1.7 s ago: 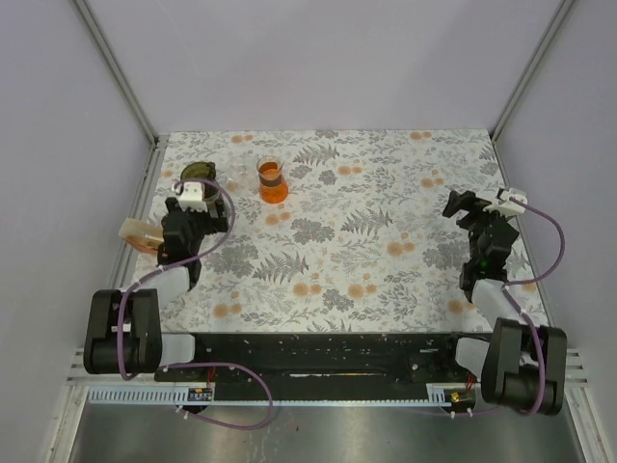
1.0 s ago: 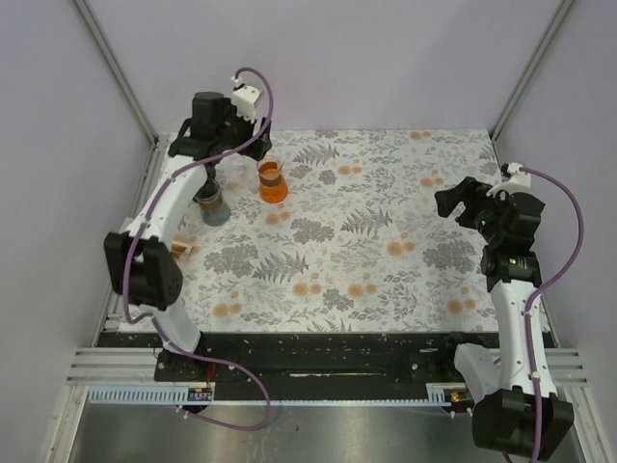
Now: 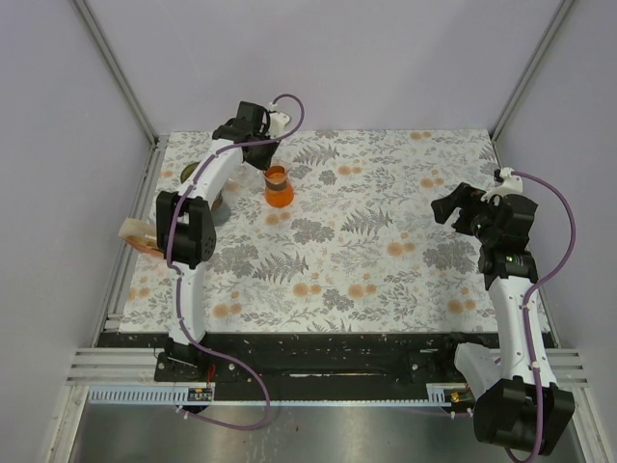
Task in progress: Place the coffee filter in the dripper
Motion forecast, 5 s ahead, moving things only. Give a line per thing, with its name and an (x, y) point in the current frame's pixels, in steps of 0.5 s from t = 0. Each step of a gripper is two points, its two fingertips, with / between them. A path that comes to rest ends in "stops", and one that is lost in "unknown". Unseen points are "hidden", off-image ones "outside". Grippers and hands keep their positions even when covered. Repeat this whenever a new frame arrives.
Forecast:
orange glass carafe: (278, 186) (286, 230) (309, 255) stops
clear dripper: (238, 171) hidden (238, 171) hidden (238, 171) (238, 171) (241, 178) (241, 193) (270, 215) (288, 235) (289, 241)
robot's left gripper: (268, 167)/(268, 167) (279, 208)/(279, 208) (298, 237)/(298, 237) (294, 214)/(315, 225) (249, 152)/(270, 160) (246, 172)/(260, 180) (259, 180)/(259, 180) (267, 183)/(267, 183) (269, 228)/(269, 228) (272, 246)/(272, 246) (272, 251)/(272, 251)
robot's right gripper: (433, 203)/(459, 210) (433, 203)/(459, 211) (433, 204)/(459, 211) (433, 204)/(459, 211) (433, 205)/(458, 212) (432, 205)/(458, 212) (433, 206)/(458, 213) (385, 200)/(405, 190) (332, 214)/(337, 189) (307, 242)/(304, 219) (301, 232)/(299, 223)

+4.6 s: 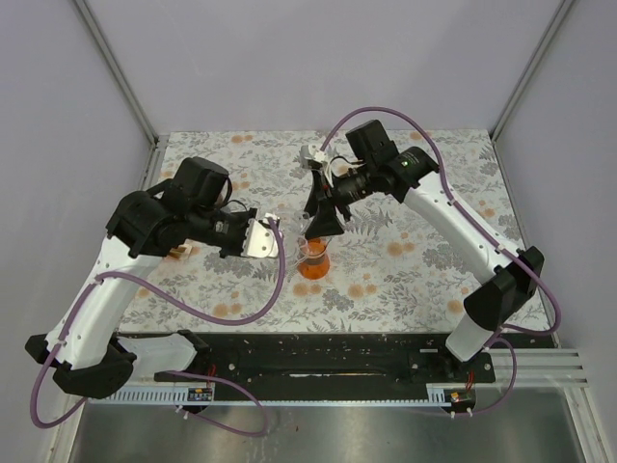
clear dripper: (291, 240) (290, 241) (302, 238) (304, 220) (306, 222) (308, 228) (310, 231) (312, 233) stops
robot's left gripper: (273, 247)/(273, 247) (272, 253)/(271, 253) (273, 219)/(274, 247) (244, 187)/(265, 215) (233, 187)/(258, 208) (233, 187)/(257, 208) (233, 187)/(257, 208) (233, 187)/(258, 208) (233, 186)/(257, 207) (227, 186)/(252, 206) (144, 195)/(173, 202)
robot's right gripper: (305, 238)/(302, 218) (300, 230)/(299, 226) (314, 232)/(316, 228) (323, 222)/(326, 218) (326, 229)/(328, 226) (327, 237)/(329, 233) (330, 239)/(333, 236) (332, 239)/(334, 235) (334, 241)/(336, 237) (332, 254)/(348, 232) (346, 243)/(368, 218)

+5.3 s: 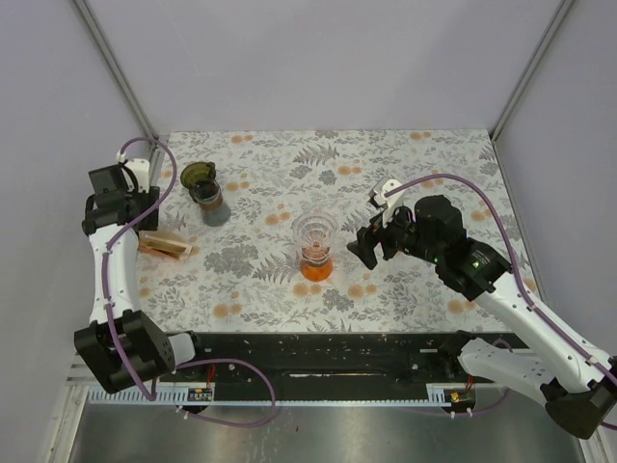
orange pack of filters: (155, 241) (155, 241) (156, 241) (158, 238) (172, 240) (205, 245) (244, 250) stops
brown paper coffee filter: (155, 238) (155, 238) (157, 238) (159, 236) (173, 239) (206, 245) (246, 250) stops
robot's left gripper: (123, 219)/(149, 220) (111, 220)/(134, 216) (111, 223)/(130, 221) (124, 229)/(124, 229) (135, 228)/(135, 228) (182, 226)/(182, 226) (225, 230)/(225, 230) (230, 224)/(230, 224) stops
robot's right gripper: (348, 246)/(369, 221) (348, 247)/(369, 223) (349, 250)/(370, 225) (349, 252)/(370, 228) (350, 253)/(371, 228) (344, 231)/(363, 214) (284, 245)/(297, 226) (255, 272)/(263, 257) (256, 273)/(262, 264) (263, 272)/(266, 267) (266, 270)/(266, 270)

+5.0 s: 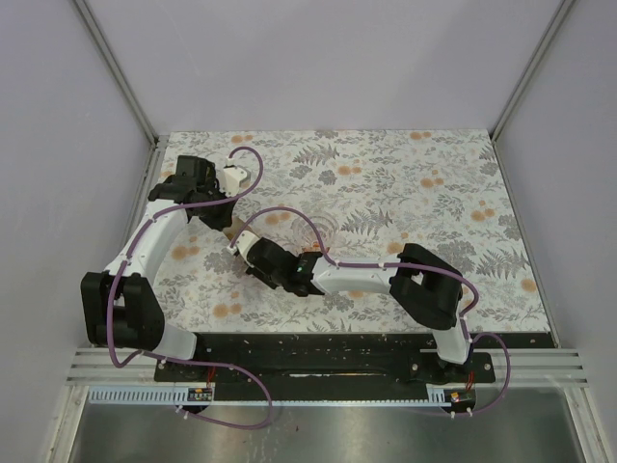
brown paper coffee filter: (249, 247) (249, 247) (249, 246) (250, 244) (251, 242) (251, 242) (253, 238) (252, 234) (244, 230) (272, 193) (277, 156)
robot's left gripper: (231, 224)/(231, 224) (231, 224)/(231, 224) (231, 224)/(231, 224) (229, 223)/(229, 223) (225, 219)/(234, 227) (223, 211)/(238, 223) (218, 201)/(235, 213) (212, 191)/(231, 204) (206, 181)/(228, 197) (197, 173)/(222, 194) (209, 164)/(237, 170)
robot's right gripper: (266, 270)/(266, 270) (264, 271)/(268, 266) (269, 265)/(269, 265) (271, 258)/(271, 258) (271, 257)/(271, 257) (271, 258)/(271, 258) (270, 250)/(270, 250) (273, 248)/(273, 248) (260, 240)/(260, 240) (297, 222)/(297, 222) (303, 172)/(303, 172)

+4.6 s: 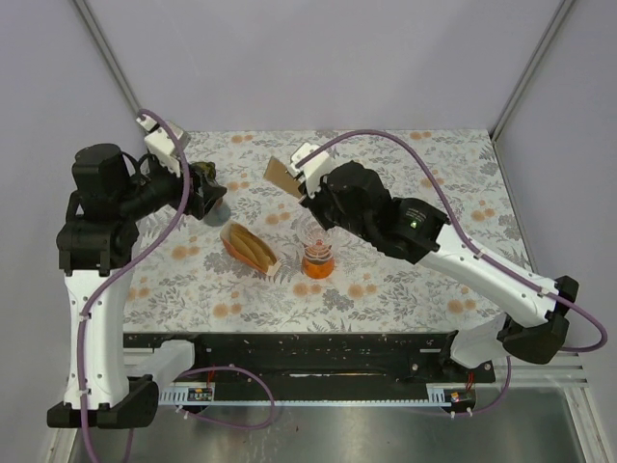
orange pack of filters: (249, 249) (249, 249) (249, 249) (249, 249) (249, 249) (249, 249) (249, 249) (249, 249) (249, 249) (239, 248) (211, 246)
brown paper coffee filter: (284, 178) (275, 147) (255, 157) (243, 174) (243, 181) (258, 222) (273, 222) stops
robot's left gripper: (199, 170)/(225, 187) (215, 161)/(241, 161) (227, 154)/(248, 141) (237, 160)/(247, 152) (242, 160)/(242, 160) (246, 167)/(246, 167) (246, 185)/(266, 191) (214, 191)/(240, 203) (209, 217)/(226, 224) (223, 229)/(224, 229) (178, 233)/(178, 233)
robot's right gripper: (309, 198)/(309, 198) (295, 173)/(295, 173) (274, 180)/(274, 180) (269, 183)/(269, 183) (274, 182)/(274, 182) (269, 224)/(291, 190) (283, 208)/(309, 178) (310, 201)/(340, 174) (313, 207)/(342, 181) (314, 209)/(344, 183) (316, 212)/(346, 187)

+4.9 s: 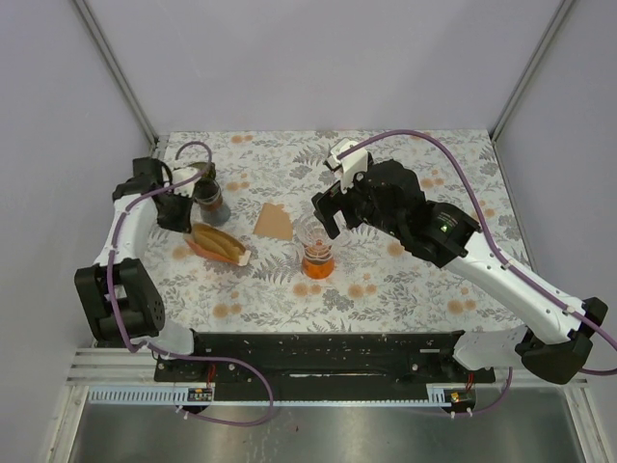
orange pack of filters: (216, 245) (198, 250) stops
brown paper coffee filter: (274, 222) (274, 222) (274, 222) (274, 222) (274, 222) (274, 222) (274, 221) (276, 217) (275, 224) (273, 234) (273, 238)
robot's left gripper: (192, 231)/(192, 231) (165, 235)/(175, 237) (161, 203)/(188, 209) (247, 194)/(276, 207) (260, 207)/(287, 216) (260, 215)/(287, 220) (268, 217)/(283, 221) (281, 223)/(281, 223) (275, 178)/(275, 178) (284, 227)/(284, 227) (286, 233)/(286, 233)
robot's right gripper: (316, 212)/(345, 186) (317, 213)/(346, 187) (318, 214)/(348, 188) (357, 186)/(392, 171) (367, 189)/(402, 175) (367, 193)/(401, 178) (368, 194)/(402, 179) (365, 197)/(399, 181) (346, 208)/(365, 184) (301, 223)/(304, 200) (294, 220)/(295, 210)

